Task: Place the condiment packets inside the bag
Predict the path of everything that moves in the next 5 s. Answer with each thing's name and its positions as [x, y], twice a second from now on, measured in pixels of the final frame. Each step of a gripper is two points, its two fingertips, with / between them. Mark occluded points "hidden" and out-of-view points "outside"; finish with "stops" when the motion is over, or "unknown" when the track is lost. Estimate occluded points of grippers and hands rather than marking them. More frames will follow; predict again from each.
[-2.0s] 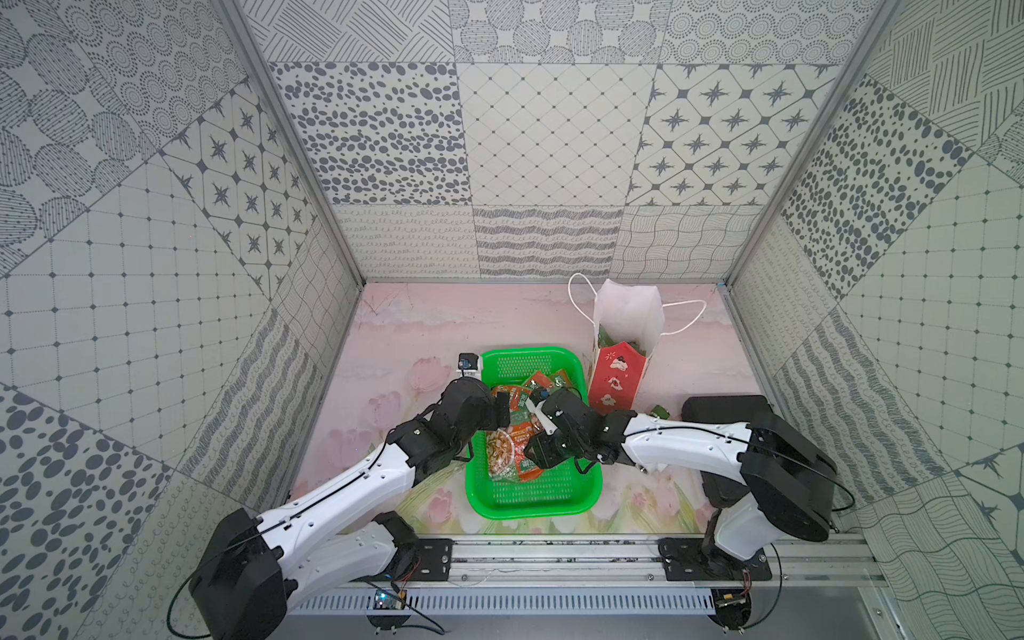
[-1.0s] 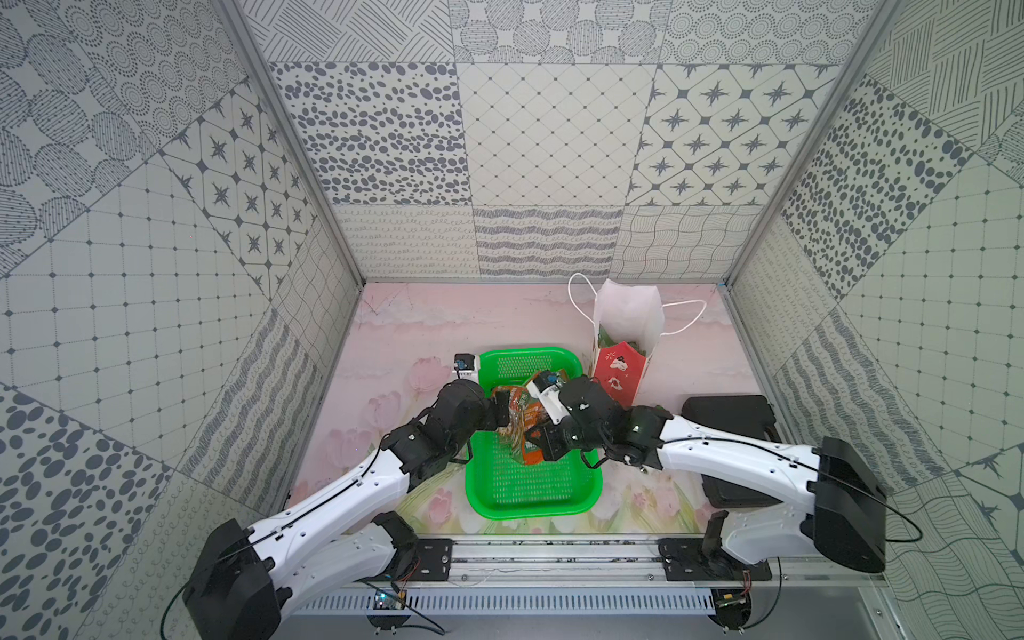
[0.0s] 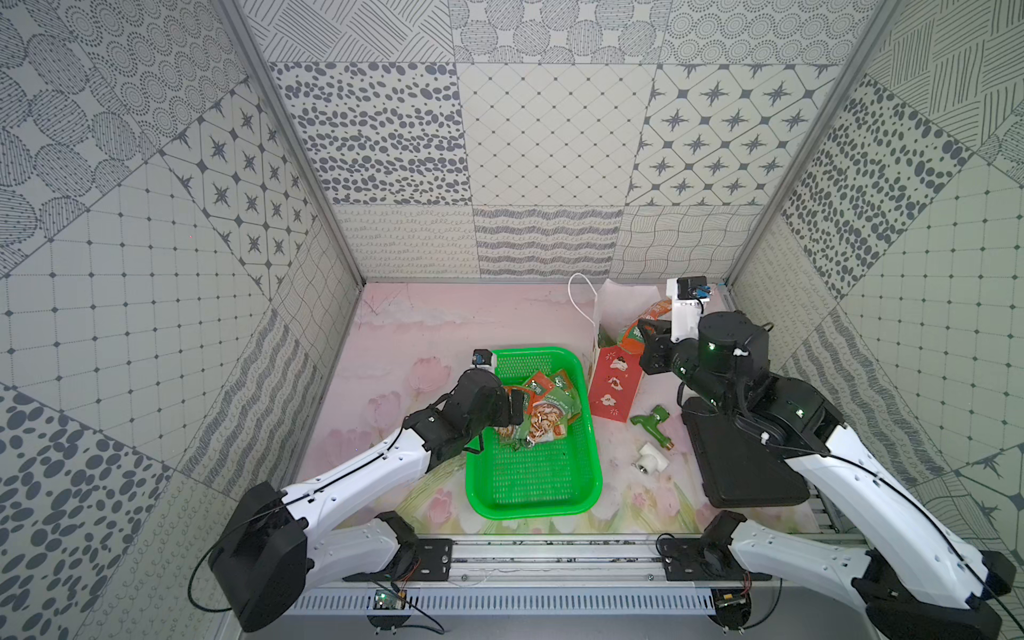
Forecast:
orange and green condiment packet: [514, 403] hidden hidden hidden hidden hidden [534, 346] [593, 314] [645, 299] hidden hidden
robot's left gripper: [483, 394]/[523, 396] [507, 399]/[539, 405] [508, 402]/[537, 408] [504, 409]/[534, 414] [514, 415]/[523, 416] [514, 396]/[515, 396] [531, 357]/[532, 357] [592, 317]/[594, 317] [648, 299]/[649, 299] [632, 305]/[655, 309] [559, 351]/[599, 362]
robot's right gripper: [640, 322]/[642, 321] [628, 315]/[633, 314] [624, 322]/[647, 320] [632, 379]/[666, 374] [627, 396]/[661, 392] [630, 398]/[666, 393] [638, 395]/[676, 394] [641, 395]/[679, 394] [639, 396]/[677, 395] [634, 397]/[671, 394] [619, 403]/[652, 394]

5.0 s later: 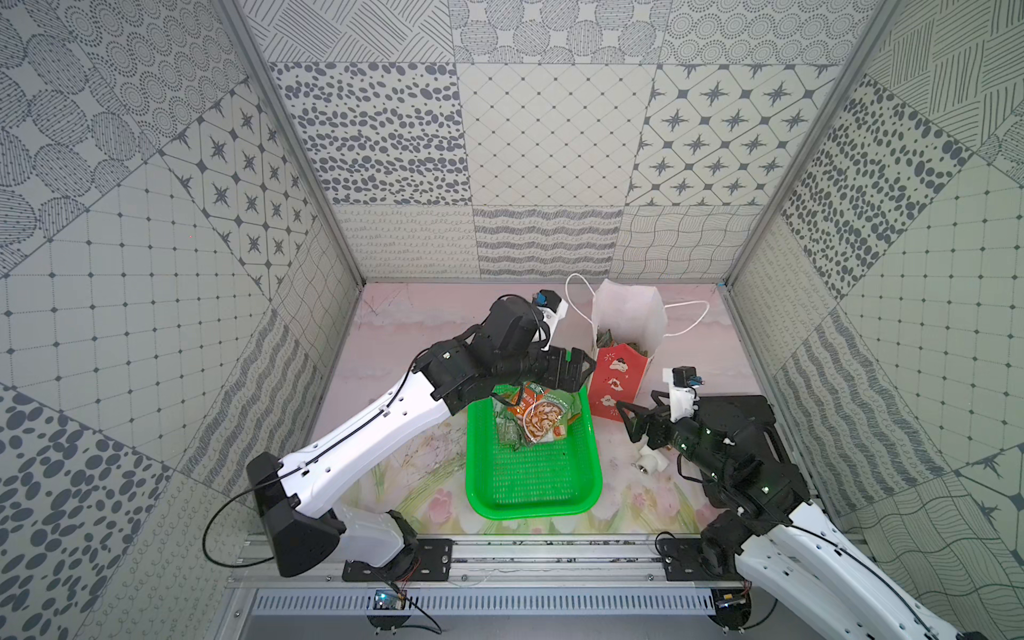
orange and green condiment packet: [539, 408] [539, 408] [540, 408] [542, 404] [541, 397] [541, 377] [565, 343] [603, 318] [622, 317] [618, 326] hidden
robot's left gripper: [554, 355]/[595, 366] [494, 394]/[535, 403] [462, 398]/[502, 395] [458, 395]/[498, 391] [456, 395]/[496, 390] [453, 396]/[493, 390] [449, 397]/[489, 391] [450, 398]/[489, 392] [451, 399]/[490, 393] [453, 399]/[493, 394] [462, 399]/[501, 394]
robot's right gripper: [616, 404]/[649, 395] [565, 440]/[592, 415] [534, 429]/[552, 413] [522, 430]/[535, 419] [527, 426]/[529, 424] [534, 407]/[535, 406] [559, 375]/[561, 374] [605, 332]/[606, 332] [617, 325]/[617, 325] [619, 334]/[619, 335] [614, 325]/[625, 340]

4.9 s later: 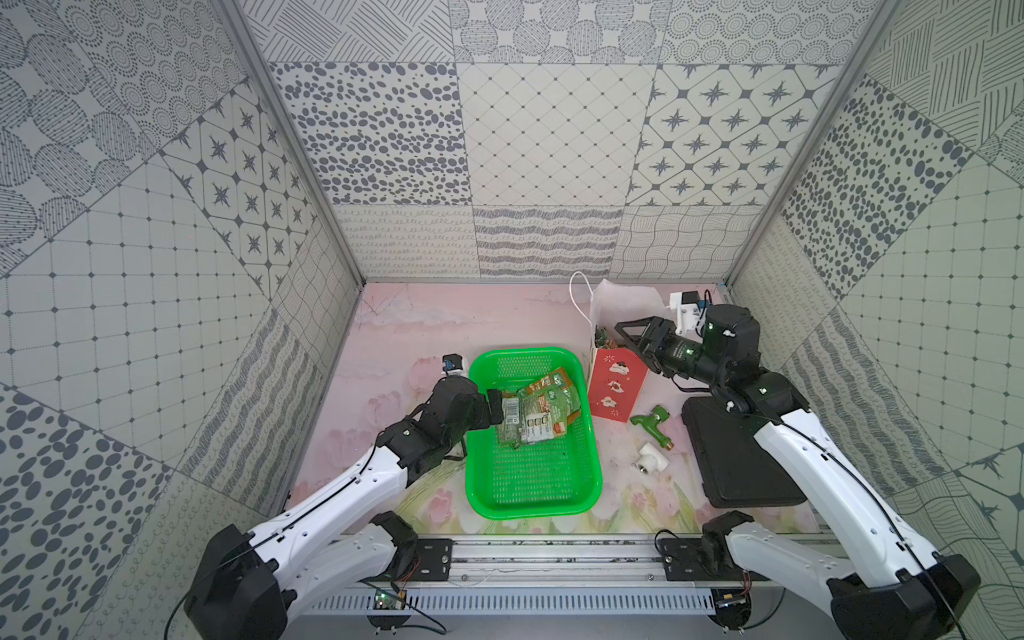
green condiment packet: [514, 418] [514, 418] [514, 418] [514, 418] [514, 416] [516, 398] [550, 358] [594, 322] [640, 293] hidden hidden
robot's left gripper: [460, 399]/[500, 394] [470, 396]/[509, 392] [494, 402]/[526, 402] [512, 410]/[529, 411] [516, 408]/[517, 409] [518, 385]/[519, 385] [545, 338]/[546, 338] [588, 306]/[589, 306] [642, 276]/[643, 276] [632, 292]/[661, 295] [574, 333]/[612, 341]
robot's right gripper: [617, 326]/[625, 340] [616, 355]/[637, 359] [634, 389]/[666, 387] [638, 384]/[668, 382] [638, 385]/[668, 383] [640, 385]/[670, 384] [641, 386]/[673, 385] [641, 385]/[674, 384] [642, 386]/[675, 384] [641, 386]/[674, 385] [634, 390]/[665, 385]

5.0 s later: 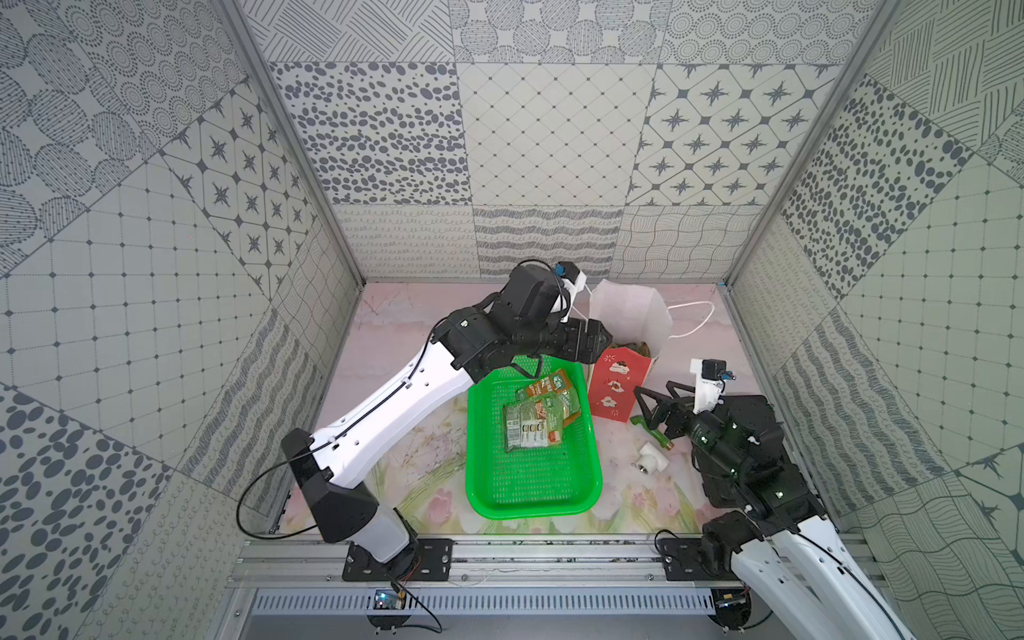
green packet with white label: [533, 424] [533, 424] [533, 424] [533, 424] [530, 424] [522, 424] [520, 424] [519, 423] [517, 418] [517, 411] [536, 382]
robot's left gripper: [574, 333]/[612, 341] [506, 390]/[546, 400] [469, 404]/[508, 406] [466, 401]/[505, 400] [464, 400]/[504, 398] [464, 399]/[503, 398] [462, 399]/[501, 398] stops
robot's right gripper: [634, 390]/[665, 385] [591, 411]/[617, 397] [555, 428]/[584, 415] [541, 435]/[571, 428] [534, 439]/[563, 436] [522, 429]/[544, 427] [520, 425]/[543, 424] [521, 432]/[544, 432] [509, 423]/[528, 423] [512, 421]/[513, 421] [531, 388]/[532, 387]

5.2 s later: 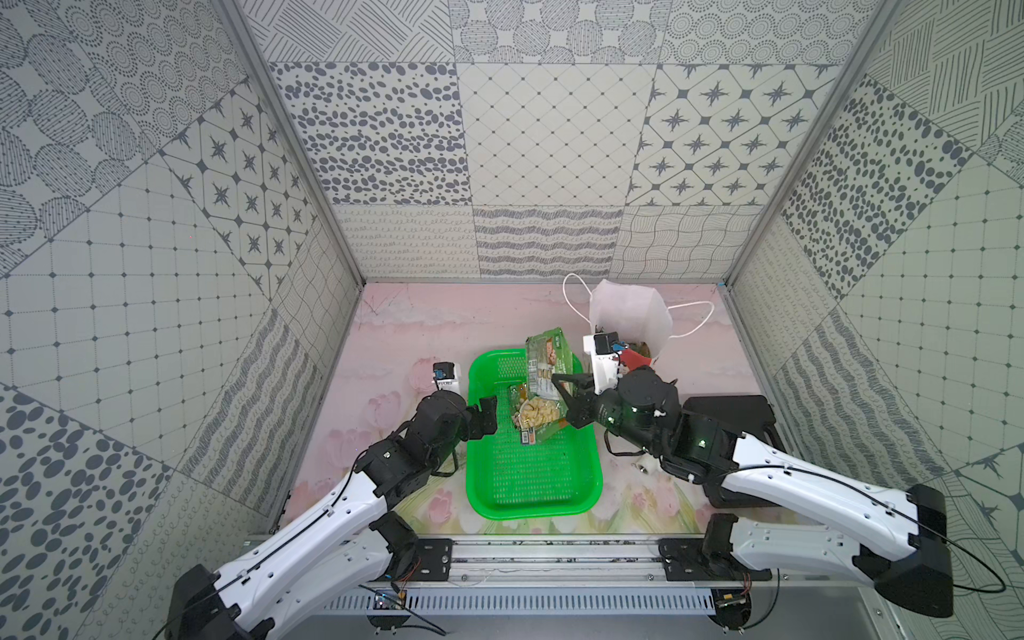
green packet with white label: [549, 365] [624, 316] [649, 314] [617, 334] [609, 340] stops
green and brown condiment packet: [541, 405] [541, 405] [541, 405] [541, 405] [541, 405] [541, 405] [541, 405] [536, 400] [529, 399] [528, 397] [523, 392]
robot's left gripper: [455, 400]/[494, 398] [455, 401]/[494, 398] [456, 402]/[496, 400] [464, 403]/[503, 402] [478, 403]/[517, 403] [498, 409]/[536, 413] [524, 413]/[561, 428] [528, 406]/[563, 424] [520, 397]/[548, 412] [516, 394]/[547, 412] [517, 395]/[533, 405]
robot's right gripper: [553, 377]/[555, 376] [633, 330]/[635, 329] [648, 322]/[650, 322] [629, 344]/[631, 343] [617, 345]/[638, 343] [638, 368]/[676, 362] stops

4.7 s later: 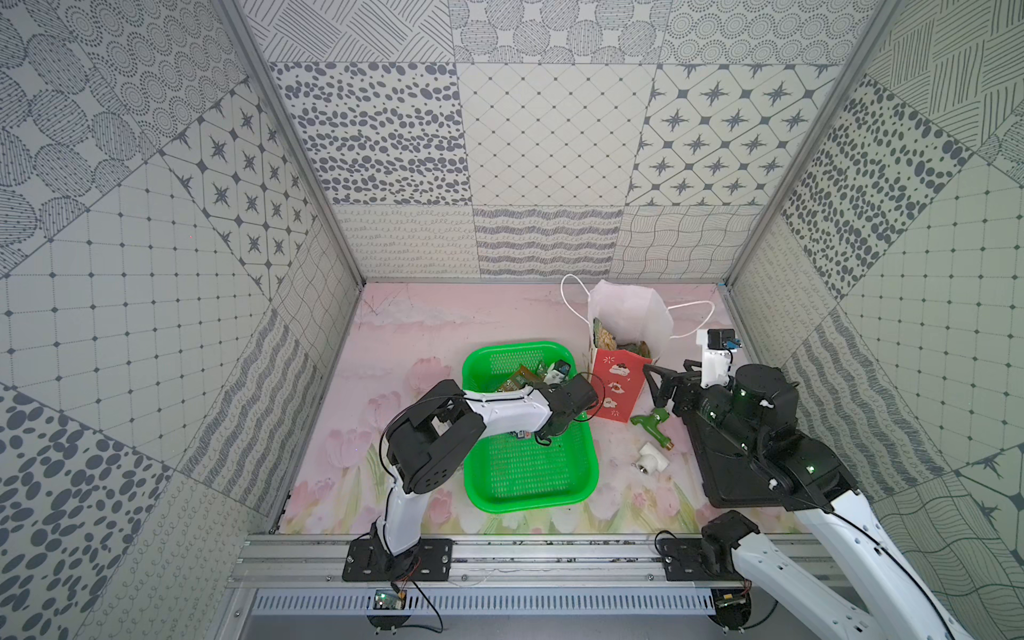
green and brown condiment packet: [528, 395] [523, 390] [529, 386] hidden hidden [609, 279] [618, 325] [622, 344] stops
robot's left gripper: [520, 394]/[543, 407] [514, 393]/[524, 399] [510, 387]/[511, 387] [520, 346]/[521, 346] [537, 306]/[539, 306] [611, 286]/[612, 286] [623, 302]/[645, 308] [583, 334]/[615, 346] [506, 383]/[546, 393] [458, 404]/[497, 402] [442, 405]/[480, 397]
robot's right gripper: [645, 366]/[684, 363] [645, 367]/[684, 364] [645, 366]/[684, 363] [656, 368]/[697, 367] [672, 366]/[716, 369] [675, 366]/[719, 370] [674, 366]/[718, 370] [668, 366]/[711, 369] [635, 375]/[669, 366] [564, 404]/[594, 381] [514, 403]/[538, 386]

